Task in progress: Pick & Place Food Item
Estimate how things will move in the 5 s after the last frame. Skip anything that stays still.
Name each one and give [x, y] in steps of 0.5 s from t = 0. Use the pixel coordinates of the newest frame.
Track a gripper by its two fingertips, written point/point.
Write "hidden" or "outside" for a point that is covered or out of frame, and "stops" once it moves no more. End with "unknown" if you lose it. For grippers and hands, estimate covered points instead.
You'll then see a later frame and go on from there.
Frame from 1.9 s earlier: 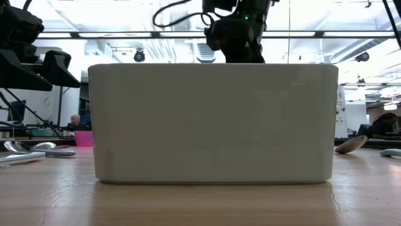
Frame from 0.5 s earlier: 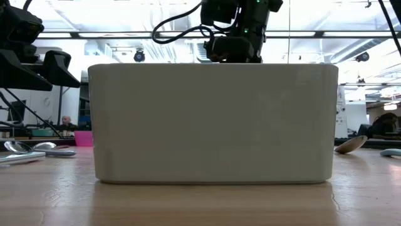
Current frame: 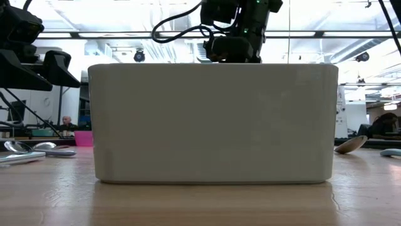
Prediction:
robot's right gripper: [229, 101]/[236, 104] [231, 104]/[237, 107] [228, 104]/[236, 107] [227, 104]/[237, 108] [228, 65]/[237, 74] [279, 18]/[281, 39] outside/[379, 20] outside outside outside outside

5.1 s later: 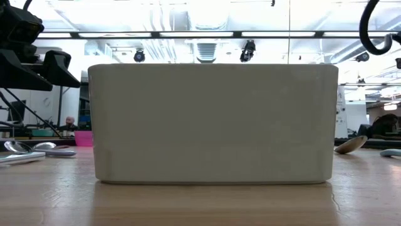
spice jar with tan lid: hidden hidden hidden hidden hidden hidden hidden [399, 121] [370, 129] [341, 136] [342, 137]
robot's right gripper: outside outside outside outside outside outside outside [395, 123]/outside [321, 123]/[345, 130] [289, 127]/[310, 130] [290, 135]/[312, 137]

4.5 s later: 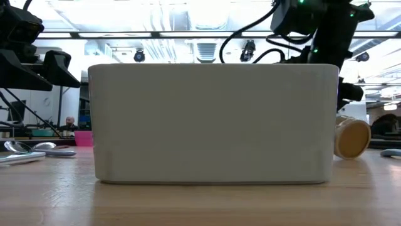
robot's right gripper: [289, 127]/[310, 130] [290, 135]/[312, 137] [288, 135]/[314, 137] [284, 112]/[311, 115] [302, 70]/[329, 83] [316, 85]/[344, 96] [318, 109]/[353, 108] [325, 120]/[363, 114] [332, 105]/[369, 103] [335, 104]/[368, 111] [338, 110]/[367, 121]

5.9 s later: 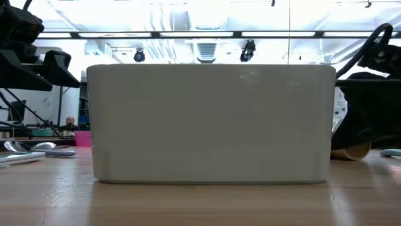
spice jar with tan lid: [342, 138] [335, 138] [328, 138] [323, 138] hidden hidden [316, 139] hidden hidden [320, 139] [333, 139]
robot's right gripper: [328, 145]/[361, 147] [327, 144]/[361, 147] [331, 145]/[358, 147] [335, 146]/[356, 147] [333, 134]/[354, 136] [319, 87]/[335, 88] [290, 86]/[307, 90] [293, 110]/[306, 108] [287, 115]/[301, 113] [293, 125]/[303, 122] [324, 120]/[316, 117]

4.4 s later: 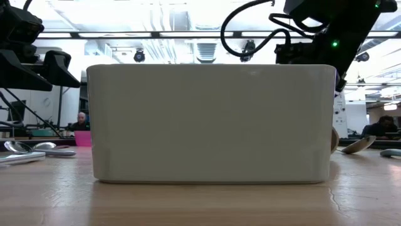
spice jar with tan lid: [316, 139] [332, 139] [336, 139] [341, 139] stops
robot's right gripper: [291, 126]/[301, 123] [316, 120]/[314, 119] [339, 122]/[322, 116] [305, 73]/[297, 74] [312, 44]/[321, 54] [340, 79]/[348, 82] [338, 80]/[352, 78] [346, 97]/[371, 95] [345, 121]/[373, 112] [340, 130]/[368, 122] [336, 143]/[363, 135]

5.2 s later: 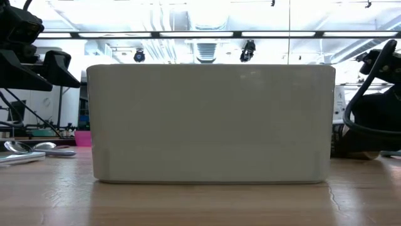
spice jar with tan lid: [341, 139] [340, 139] [340, 139] [340, 139] [340, 139] [340, 139] [341, 138] [340, 130] [330, 87] [313, 46] [287, 34]
robot's right gripper: [335, 147]/[362, 140] [337, 150]/[364, 142] [337, 153]/[365, 146] [336, 153]/[365, 147] [341, 153]/[361, 148] [342, 154]/[362, 149] [343, 155]/[363, 150] [345, 145]/[365, 140] [345, 93]/[361, 97] [333, 22]/[345, 43] [301, 7]/[313, 30]

